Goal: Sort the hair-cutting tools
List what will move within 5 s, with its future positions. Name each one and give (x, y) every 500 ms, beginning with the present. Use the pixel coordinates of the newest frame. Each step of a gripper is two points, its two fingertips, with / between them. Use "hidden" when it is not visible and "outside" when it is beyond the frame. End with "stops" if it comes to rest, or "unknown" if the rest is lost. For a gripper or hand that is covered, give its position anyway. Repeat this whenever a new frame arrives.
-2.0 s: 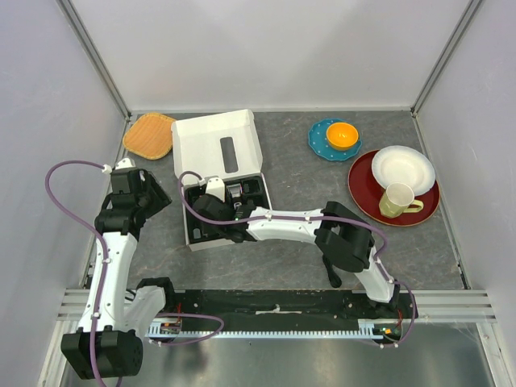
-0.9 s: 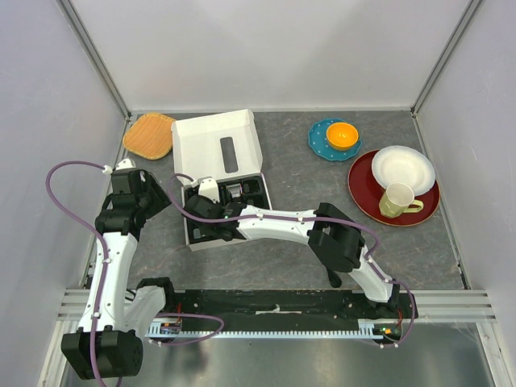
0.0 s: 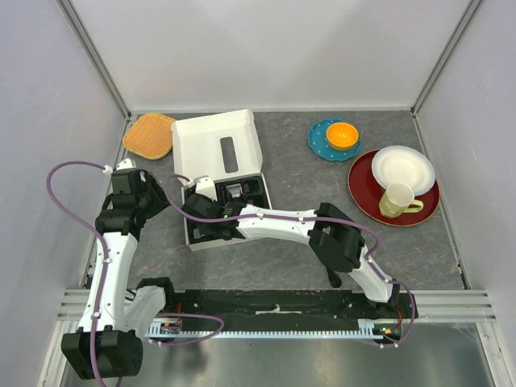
black coiled cable: (331, 269) (331, 269) (331, 269) (331, 269) (331, 269) (331, 269) (331, 269) (326, 267) (275, 202) (224, 176) (209, 182)
robot's left gripper: (154, 206)/(169, 197) (155, 207)/(170, 197) (155, 207)/(170, 197) (155, 207)/(170, 197) (155, 208)/(176, 195) (163, 208)/(185, 195) (164, 208)/(187, 196) (164, 208)/(187, 196) (164, 207)/(186, 195) (159, 208)/(181, 195) (147, 208)/(170, 193)
robot's right gripper: (205, 223)/(205, 223) (206, 223)/(206, 223) (207, 224)/(207, 224) (204, 214)/(209, 212) (250, 195)/(275, 190) (305, 222)/(331, 222) (315, 253)/(338, 258) (324, 263)/(325, 264) (272, 194)/(272, 194) (219, 173)/(219, 173) (204, 183)/(204, 183)

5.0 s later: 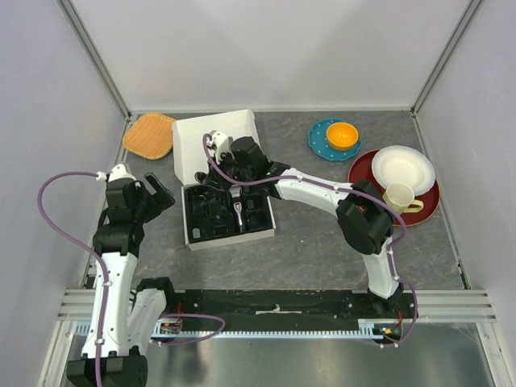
black coiled cable: (210, 181) (204, 192) (204, 194) (203, 201) (204, 198) (202, 190) (204, 193) stops
robot's right gripper: (204, 183)/(205, 182) (194, 196)/(196, 193) (194, 194)/(197, 190) (193, 206)/(194, 206) (196, 199)/(196, 198) (187, 179)/(188, 178) (194, 186)/(195, 186) (200, 195)/(201, 195) (199, 191)/(201, 189) (190, 197)/(193, 195) (190, 194)/(192, 193)

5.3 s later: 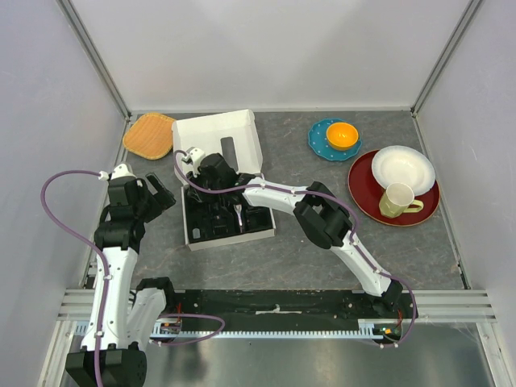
small black cleaning brush: hidden hidden hidden (345, 227) (345, 227) (345, 227) (314, 212) (271, 190) (232, 187) (223, 191) hidden
robot's right gripper: (191, 194)/(193, 192) (193, 195)/(195, 193) (197, 189)/(208, 183) (241, 177)/(257, 172) (323, 213)/(342, 213) (337, 223)/(352, 226) (336, 223)/(337, 223) (277, 186)/(278, 186) (231, 179)/(232, 178) (223, 180)/(224, 180) (220, 185)/(221, 185)

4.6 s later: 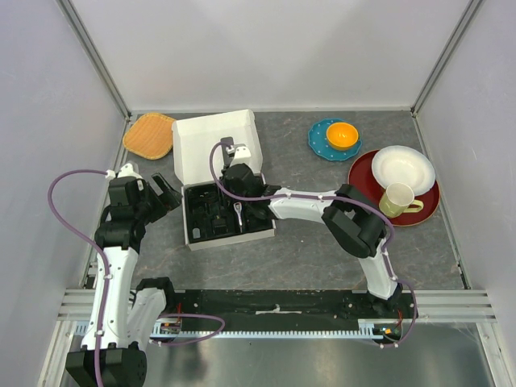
robot's left gripper: (158, 208)/(180, 195) (158, 208)/(180, 195) (158, 208)/(180, 195) (158, 208)/(180, 195) (158, 208)/(180, 195) (158, 208)/(179, 195) (158, 208)/(179, 195) (157, 208)/(179, 195) (159, 204)/(178, 188) (150, 181)/(157, 171) (166, 177)/(171, 169)
robot's right gripper: (222, 182)/(223, 182) (220, 185)/(221, 185) (221, 187)/(224, 187) (219, 191)/(227, 189) (223, 194)/(224, 194) (223, 195)/(223, 195) (223, 197)/(223, 197) (229, 182)/(236, 181) (284, 157)/(295, 159) (291, 156)/(301, 159) (269, 156)/(277, 158)

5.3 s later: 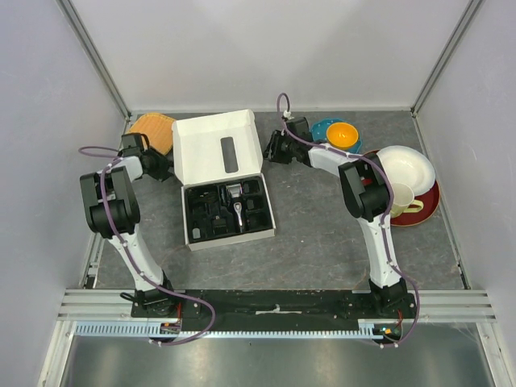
white hair clipper box with black tray: (223, 180) (223, 180) (222, 181) (223, 194) (223, 194) (223, 195) (223, 195) (223, 196) (224, 198) (225, 203) (226, 207)
robot's left gripper: (173, 173)/(178, 165) (183, 162)/(186, 155) (178, 145)/(182, 139) (174, 165)/(179, 158) (157, 182)/(165, 172) (168, 193)/(174, 185) (173, 193)/(178, 187) (174, 196)/(179, 190) (174, 197)/(179, 191) (172, 200)/(177, 195) (157, 202)/(167, 190)
robot's right gripper: (262, 158)/(269, 160) (254, 154)/(259, 156) (255, 150)/(259, 153) (269, 150)/(275, 152) (270, 165)/(277, 166) (269, 173)/(276, 175) (269, 173)/(276, 175) (269, 177)/(276, 178) (267, 179)/(273, 180) (269, 183)/(275, 184) (279, 172)/(292, 174)

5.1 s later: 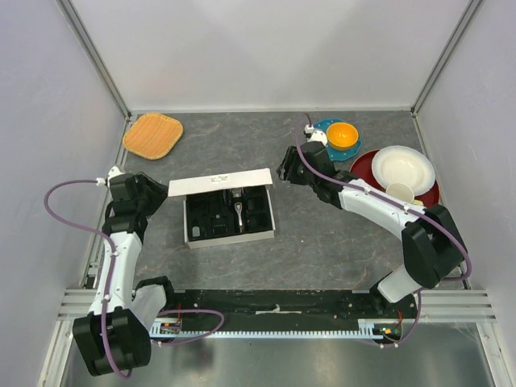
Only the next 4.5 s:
white hair clipper box with black tray: (226, 208) (229, 210) (232, 213) (235, 211) (237, 205) stops
robot's left gripper: (156, 200)/(167, 188) (171, 192)/(183, 178) (176, 201)/(187, 187) (191, 209)/(200, 195) (195, 198)/(204, 186) (181, 187)/(194, 174) (189, 220)/(205, 208) (194, 224)/(207, 214) (194, 228)/(206, 219) (197, 229)/(206, 222)
robot's right gripper: (278, 170)/(292, 172) (256, 170)/(270, 169) (260, 191)/(275, 190) (257, 197)/(274, 197) (257, 183)/(274, 185) (264, 167)/(285, 166) (273, 205)/(294, 203) (264, 213)/(281, 213) (269, 218)/(282, 219) (270, 220)/(281, 221)

